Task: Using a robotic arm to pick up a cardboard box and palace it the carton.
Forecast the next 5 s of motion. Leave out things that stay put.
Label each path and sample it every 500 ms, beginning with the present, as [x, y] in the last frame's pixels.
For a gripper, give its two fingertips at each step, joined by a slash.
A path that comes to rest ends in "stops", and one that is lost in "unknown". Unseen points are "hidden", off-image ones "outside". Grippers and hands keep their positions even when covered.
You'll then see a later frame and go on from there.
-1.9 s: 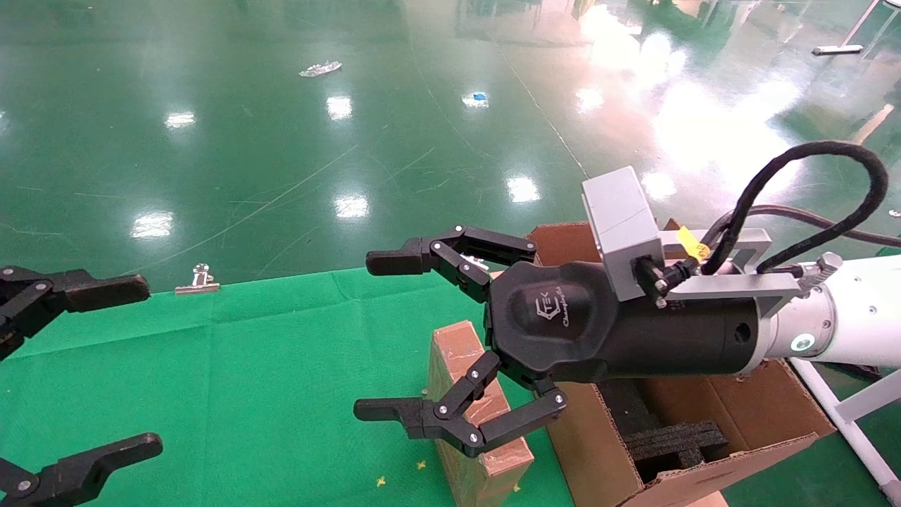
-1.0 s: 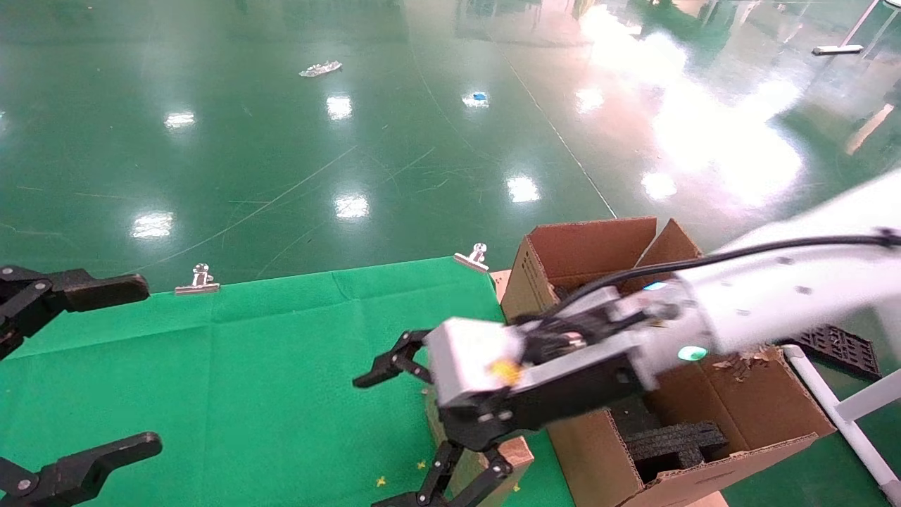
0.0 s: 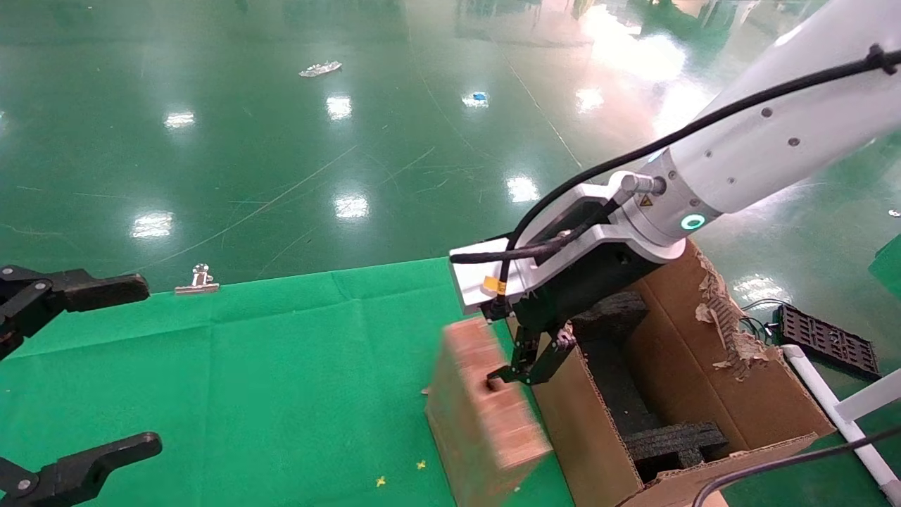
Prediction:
small brown cardboard box: [484, 413] [480, 414] [477, 414] [476, 414] [476, 414] [476, 414] [477, 414] [483, 415] [472, 390] [494, 209] [657, 188]
robot's left gripper: outside/[32, 356] outside/[32, 356] outside/[32, 356] outside/[32, 356] outside/[32, 356] outside/[32, 356] outside/[32, 356] outside/[35, 358] [58, 486]/[52, 369] [75, 446]/[72, 393] [78, 424]/[77, 411]
robot's right gripper: [488, 398]/[465, 330] [499, 436]/[468, 367] [515, 435]/[483, 369] [524, 433]/[492, 367] [521, 418]/[512, 350] [471, 438]/[496, 384] [467, 439]/[493, 387] [479, 448]/[502, 399] [481, 432]/[495, 400] [496, 245]/[504, 234] [654, 180]/[664, 174]

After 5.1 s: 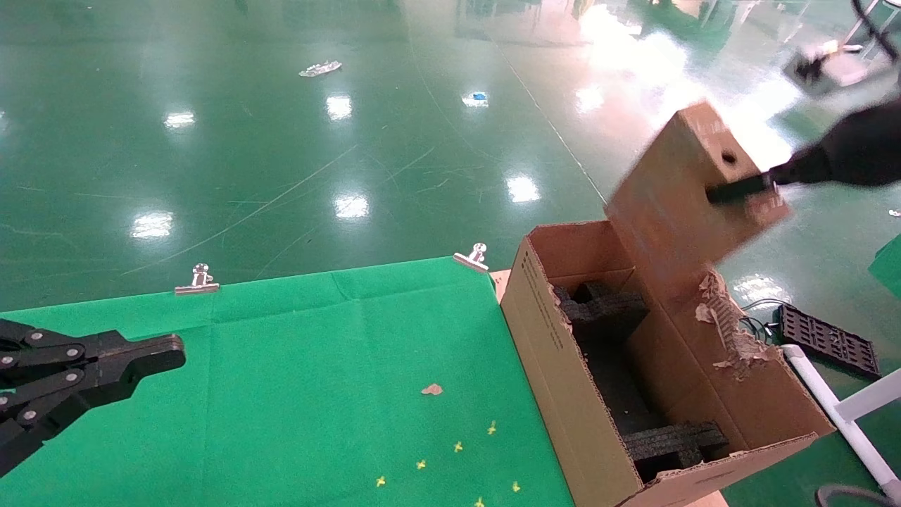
small brown cardboard box: [693, 200] [707, 330] [697, 346] [677, 363] [675, 366] [678, 366] [657, 378] [646, 384] stops
robot's left gripper: [78, 422]/[78, 413] [78, 427]/[77, 408] [72, 458]/[67, 385] [50, 498]/[44, 363] outside/[33, 356] stops
robot's right gripper: [672, 203]/[681, 199] [705, 306]/[715, 304] [707, 340]/[717, 337] [679, 370]/[687, 368] [679, 376]/[688, 373] [677, 368]/[693, 363] [663, 302]/[694, 290] [660, 197]/[701, 178] [579, 210]/[612, 187] [479, 250]/[504, 217] [413, 292]/[432, 240]

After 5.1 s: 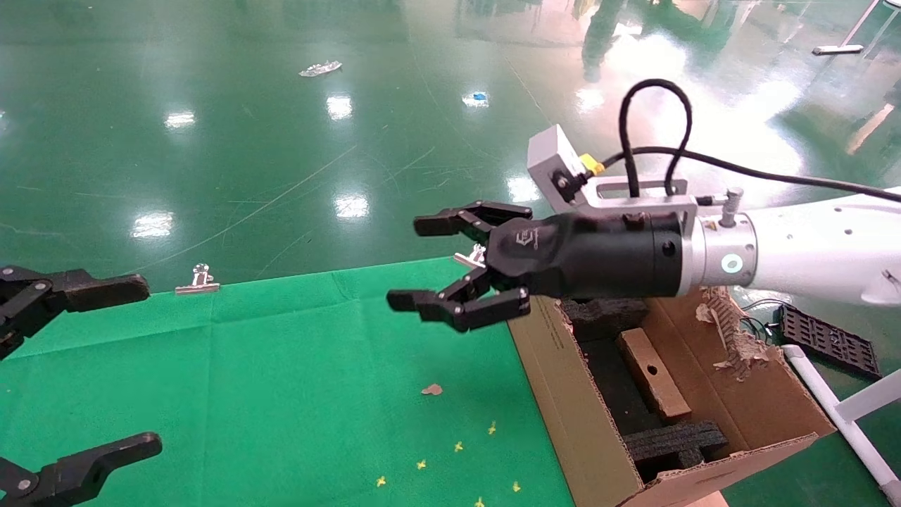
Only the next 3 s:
robot's right gripper: [403, 303]/[421, 245] [377, 384]/[384, 283] [375, 425]/[378, 304] [376, 414]/[380, 298] stops

